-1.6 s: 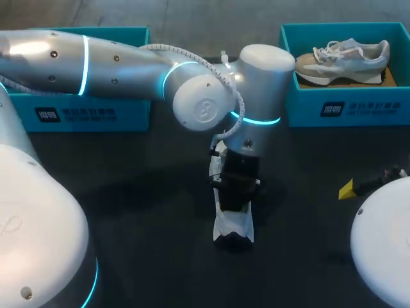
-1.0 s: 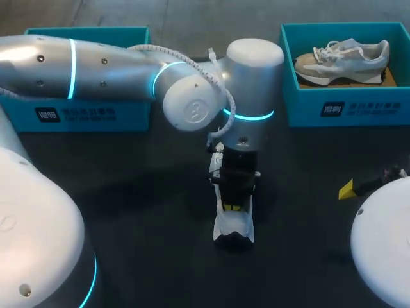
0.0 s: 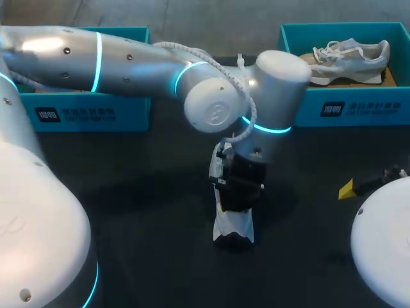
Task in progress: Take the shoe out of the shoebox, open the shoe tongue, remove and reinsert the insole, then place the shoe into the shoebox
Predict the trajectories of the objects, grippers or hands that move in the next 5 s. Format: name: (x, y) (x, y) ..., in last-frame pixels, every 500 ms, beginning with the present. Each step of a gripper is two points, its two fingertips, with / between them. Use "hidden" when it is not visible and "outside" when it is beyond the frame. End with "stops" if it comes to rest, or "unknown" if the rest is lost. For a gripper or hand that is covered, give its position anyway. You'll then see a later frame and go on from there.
robot's left gripper: (227, 220)/(227, 219) (233, 216)/(233, 216) (236, 213)/(236, 213) (236, 215)/(236, 215) (225, 213)/(224, 213) (229, 218)/(229, 217) (236, 210)/(235, 210) (236, 217)/(235, 217) (237, 207)/(236, 207) (234, 198)/(234, 198) (230, 187)/(230, 187)

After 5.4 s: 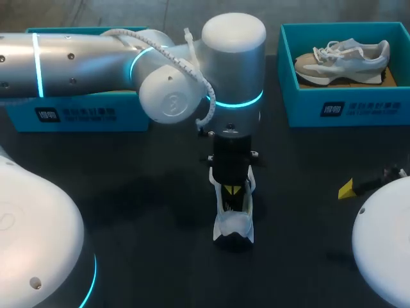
robot's left gripper: (233, 190)/(233, 190) (234, 193)/(231, 193) (242, 191)/(229, 190) (246, 192)/(230, 191) (248, 196)/(222, 193) (249, 190)/(218, 187) (249, 182)/(218, 180) (247, 171)/(216, 169) (243, 158)/(215, 157) (235, 158)/(222, 158) (234, 160)/(225, 160)

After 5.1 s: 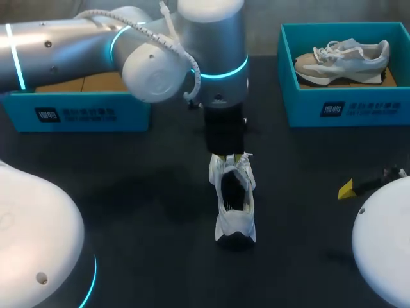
robot's left gripper: (235, 158)/(226, 158) (236, 168)/(229, 168) (230, 183)/(223, 183) (235, 181)/(229, 180) (236, 184)/(230, 184) (235, 175)/(225, 175) (237, 172)/(201, 177) (238, 170)/(199, 177) (237, 177)/(202, 191) (236, 183)/(216, 208) (232, 189)/(224, 221)

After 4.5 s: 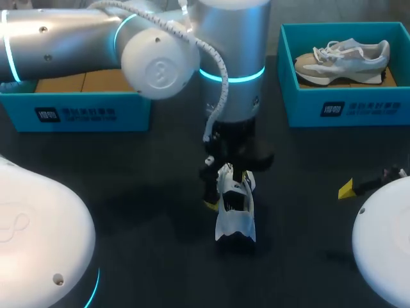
white sneaker with black logo: (233, 194) (233, 194) (233, 194) (233, 194) (233, 194) (233, 194) (233, 194) (230, 191) (225, 179) (217, 153) (200, 114)
robot's left gripper: (236, 183)/(216, 208) (232, 189)/(224, 221) (236, 194)/(231, 226) (236, 205)/(234, 237) (238, 211)/(238, 242) (238, 221)/(239, 250) (235, 227)/(236, 245) (235, 235)/(236, 242) (230, 226)/(231, 233) (217, 200)/(216, 207) (197, 163)/(196, 169)

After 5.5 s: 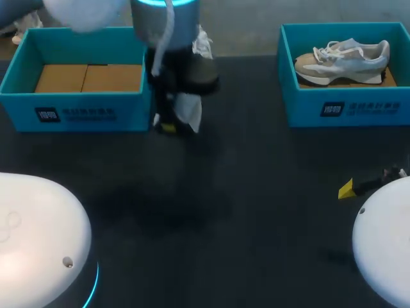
white sneaker with black logo: (183, 76) (167, 54) (167, 50) (141, 30) (107, 22) (81, 18) (64, 13) (56, 9) stops
robot's left gripper: (172, 122)/(170, 128) (157, 96)/(155, 102) (156, 95)/(154, 101) (128, 66)/(126, 72) (92, 57)/(90, 62) (72, 55)/(70, 60) (50, 38)/(48, 43) (42, 35)/(39, 39) (40, 31)/(36, 35) (31, 31)/(27, 34) (22, 29)/(16, 31)

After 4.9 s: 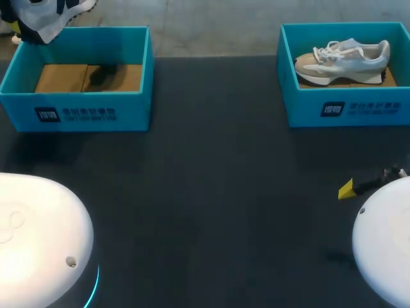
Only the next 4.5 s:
white sneaker with black logo: (54, 9) (60, 15) (66, 21) (63, 21) (61, 32) (68, 40) (74, 46) (78, 51) (81, 57) (83, 60)
robot's left gripper: (22, 27)/(16, 30) (14, 26)/(7, 27) (10, 29)/(3, 30) (8, 22)/(1, 21) (9, 32)/(2, 31) (18, 39)/(12, 38) (25, 43)/(19, 42) (26, 45)/(19, 44) (33, 54)/(27, 53) (38, 62)/(32, 61)

